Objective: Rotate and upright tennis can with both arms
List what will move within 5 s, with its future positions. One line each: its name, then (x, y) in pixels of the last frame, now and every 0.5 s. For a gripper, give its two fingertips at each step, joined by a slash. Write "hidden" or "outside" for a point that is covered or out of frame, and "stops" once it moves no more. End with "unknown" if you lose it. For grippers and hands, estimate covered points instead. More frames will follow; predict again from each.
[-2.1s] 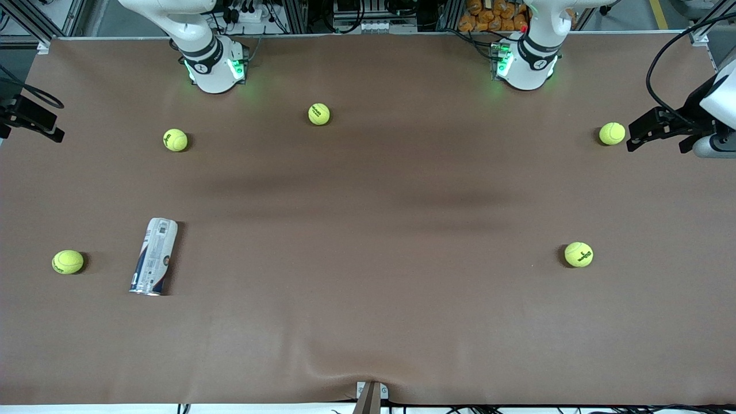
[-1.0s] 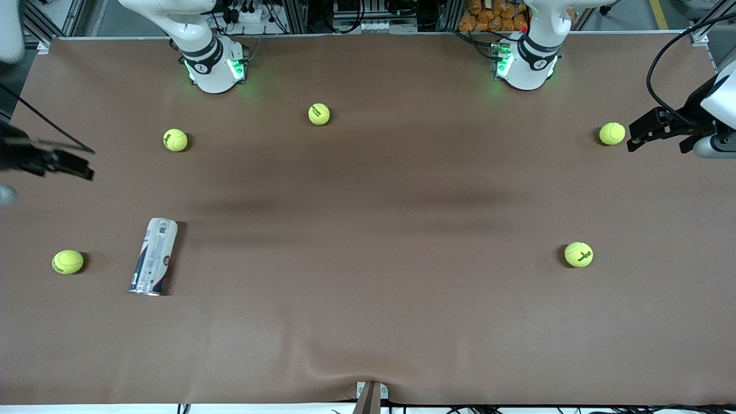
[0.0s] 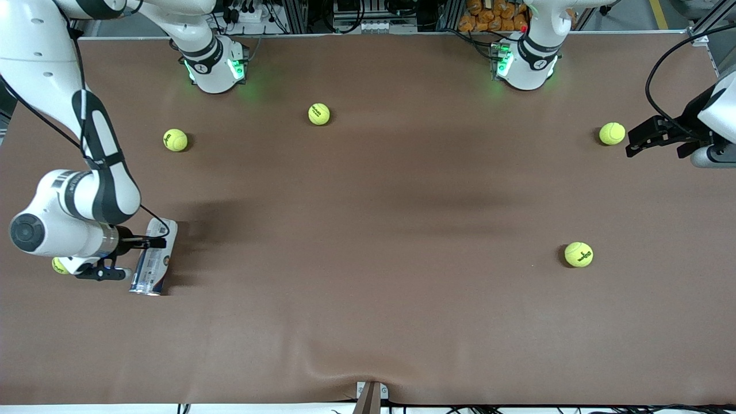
white and blue tennis can: (154, 256) (155, 257) (169, 264) (232, 265) (324, 252) (335, 244) (342, 242) (342, 247) stops
robot's left gripper: (629, 154)/(677, 154) (628, 155)/(675, 155) (628, 155)/(675, 155) (628, 155)/(675, 155) (628, 155)/(675, 156) (627, 155)/(675, 156) (627, 155)/(674, 156) (617, 155)/(661, 157) (570, 170)/(603, 174) (518, 206)/(538, 210) (473, 223)/(486, 229)
robot's right gripper: (133, 243)/(162, 244) (142, 245)/(171, 244) (153, 251)/(173, 247) (212, 274)/(228, 255) (308, 260)/(311, 236) (333, 249)/(330, 224) (331, 251)/(329, 222) (303, 231)/(315, 199) (187, 255)/(218, 232) (88, 212)/(127, 200) (61, 156)/(103, 156)

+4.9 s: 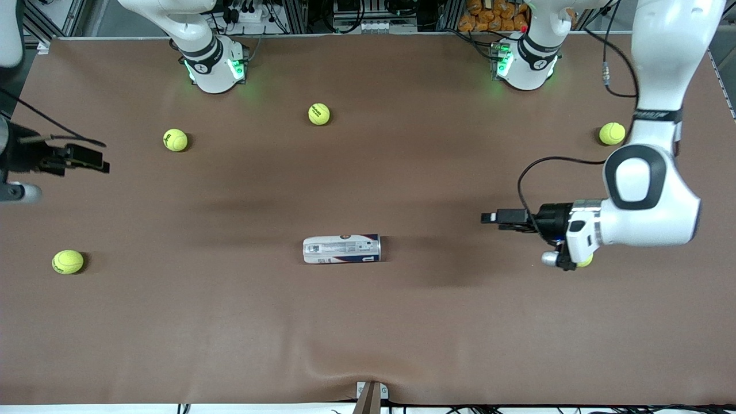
white and blue tennis can: (342, 248) (342, 248) (342, 248) (342, 248) (342, 248) (342, 248) (342, 249) (342, 251) (337, 252) (344, 244) (364, 238)
robot's left gripper: (481, 220)/(497, 225) (460, 228)/(470, 235) (418, 235)/(425, 240) (398, 237)/(404, 240) (375, 246)/(384, 249) (370, 246)/(378, 249) (367, 244)/(374, 247) (366, 248)/(366, 248) (361, 250)/(361, 250) (363, 243)/(363, 243) (376, 238)/(377, 238)
robot's right gripper: (65, 170)/(106, 167) (45, 141)/(88, 143) (28, 130)/(75, 135) stops

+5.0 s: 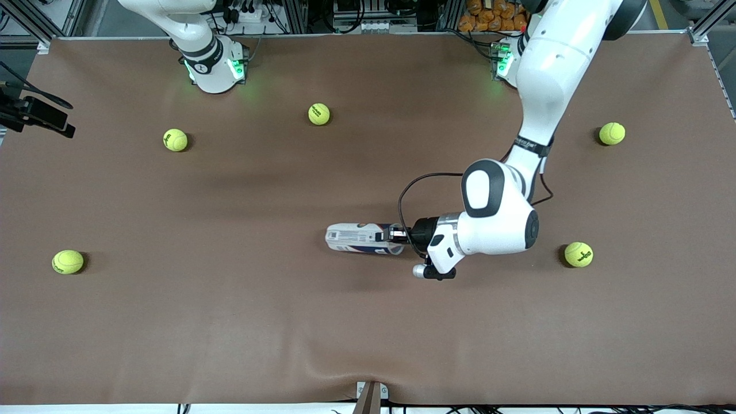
white and blue tennis can: (365, 238) (373, 227) (382, 214) (383, 194) (379, 181) stops
robot's left gripper: (376, 238)/(377, 238) (393, 229)/(394, 229) (380, 206)/(381, 206) (372, 185)/(374, 184) (367, 176)/(369, 176) (367, 176)/(369, 175) (362, 179)/(375, 174) (349, 179)/(382, 169) (351, 177)/(385, 166) (364, 180)/(400, 166) (400, 202)/(438, 191)

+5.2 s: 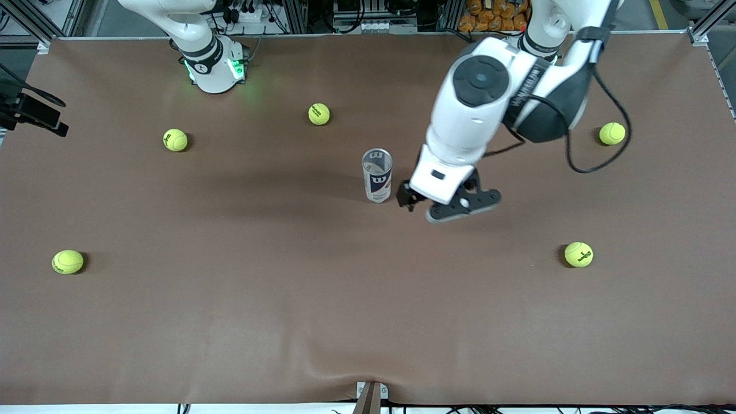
robot's left gripper: (412, 209)/(451, 199) (466, 231)/(505, 220) (517, 227)/(558, 217) (571, 175)/(619, 169) (606, 117)/(658, 108) (615, 129)/(664, 123) (610, 145)/(656, 140) (629, 155)/(671, 146) (634, 155)/(680, 150) stops

